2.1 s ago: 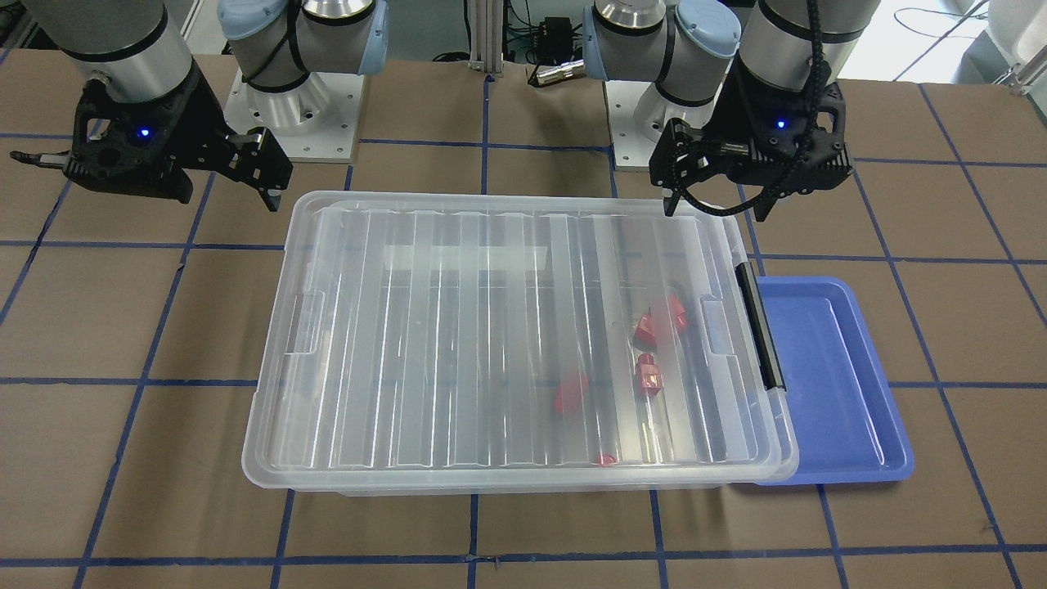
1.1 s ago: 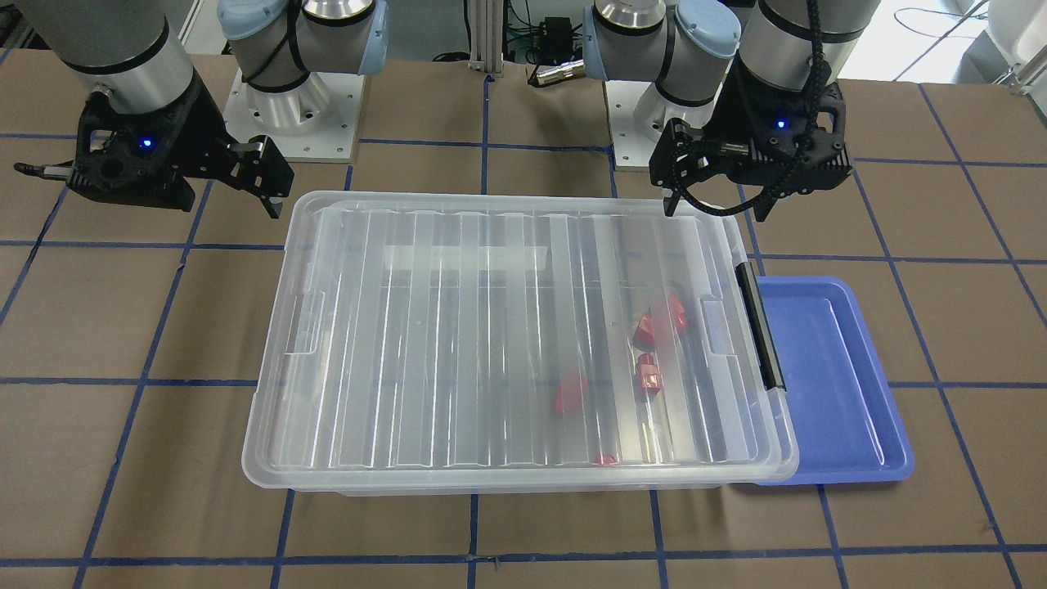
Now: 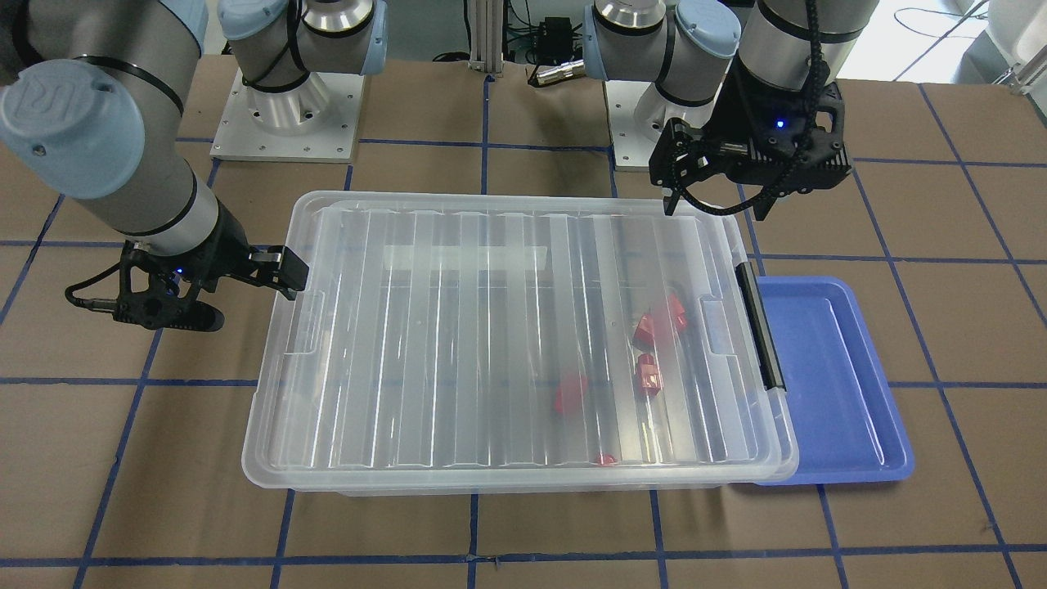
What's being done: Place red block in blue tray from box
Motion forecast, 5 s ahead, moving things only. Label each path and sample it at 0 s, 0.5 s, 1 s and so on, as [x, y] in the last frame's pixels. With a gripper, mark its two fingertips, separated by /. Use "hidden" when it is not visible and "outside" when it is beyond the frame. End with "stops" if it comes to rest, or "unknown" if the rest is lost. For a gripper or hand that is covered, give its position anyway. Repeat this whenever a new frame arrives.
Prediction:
clear plastic lid: [512, 335] [512, 335] [506, 335] [483, 335] [446, 334] [409, 333] [374, 332] [350, 332] [344, 332] [339, 332] [334, 332]
robot's left gripper: [751, 217]/[670, 212] [751, 217]/[669, 213] [751, 218]/[669, 214] [752, 219]/[670, 214] [751, 220]/[669, 215] [750, 221]/[669, 216] [750, 221]/[669, 216] [750, 220]/[668, 215] [737, 245]/[659, 240] [725, 308]/[653, 305] [703, 341]/[638, 339]
robot's right gripper: [290, 291]/[217, 283] [293, 307]/[221, 300] [288, 316]/[217, 308] [266, 318]/[192, 309] [214, 318]/[137, 309] [175, 317]/[96, 309] [145, 311]/[63, 305] [119, 313]/[33, 311] [109, 312]/[22, 311] [104, 311]/[17, 309] [96, 305]/[5, 301]

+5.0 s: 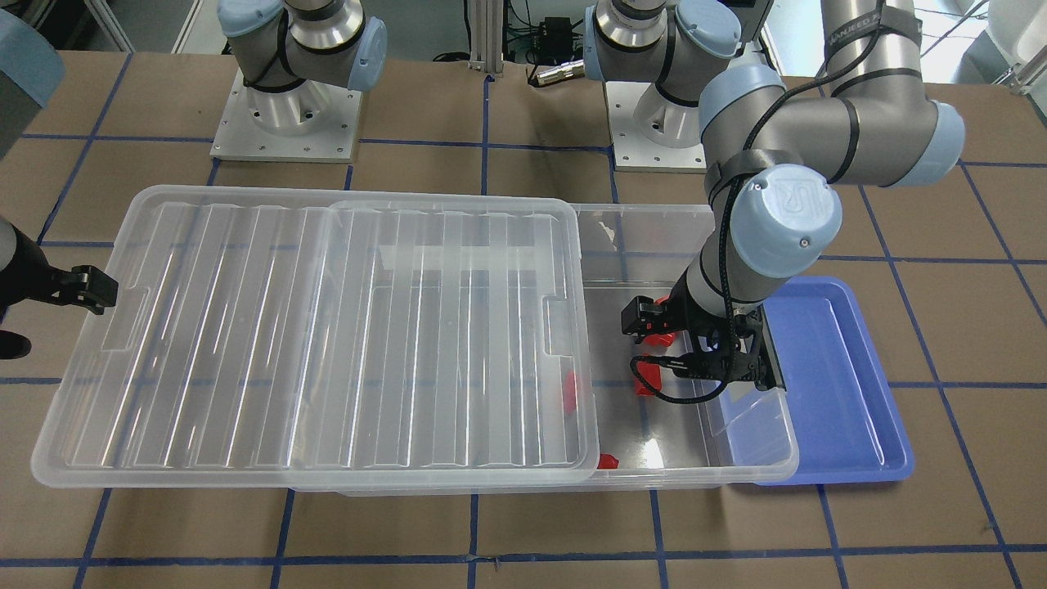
red block: [648, 376] [648, 376] [648, 376] [648, 378] [656, 378] [714, 365] [772, 352] [823, 341] [813, 350] [803, 359] [797, 365]
robot's left gripper: [704, 339]/[639, 337] [691, 357]/[630, 355] [675, 365]/[618, 362] [663, 369]/[619, 368] [658, 381]/[636, 379] [672, 369]/[648, 368] [735, 337]/[709, 337] [835, 330]/[813, 332] [830, 349]/[812, 351] [818, 356]/[799, 359] [857, 325]/[802, 331]
robot's right gripper: [97, 306]/[7, 302] [88, 285]/outside [77, 276]/outside [90, 274]/outside [93, 276]/[0, 267] [95, 282]/[5, 273] [53, 297]/outside [46, 309]/outside [62, 317]/outside [74, 319]/outside [80, 318]/outside

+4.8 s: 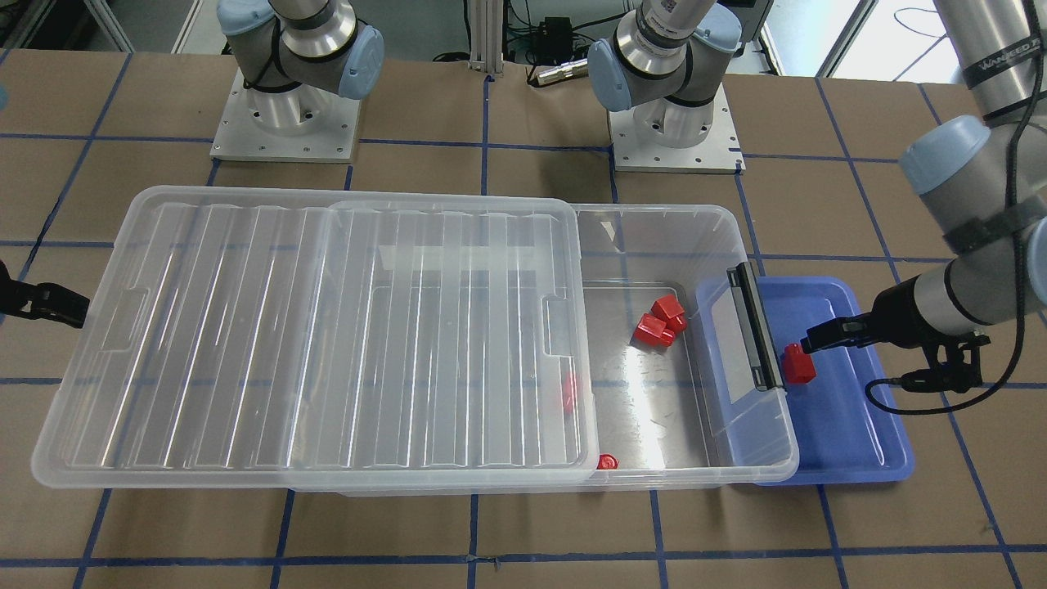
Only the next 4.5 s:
clear plastic lid: [334, 332] [343, 334] [385, 335] [431, 336] [465, 337] [482, 337] [498, 337] [509, 337] stops
robot's left gripper: [847, 342]/[803, 347] [829, 290]/[761, 295] [756, 230]/[676, 232] [745, 212]/[664, 212] [750, 226]/[668, 226] [747, 225]/[666, 224] [760, 224]/[678, 225] [775, 226]/[695, 229] stops
robot's right gripper: [77, 318]/outside [93, 321]/[15, 314] [131, 326]/[57, 321] [179, 330]/[106, 327] [228, 335]/[156, 331] [254, 335]/[182, 330] [259, 333]/[187, 328] [260, 331]/[188, 327] [243, 307]/[166, 302] [243, 240]/[165, 232]

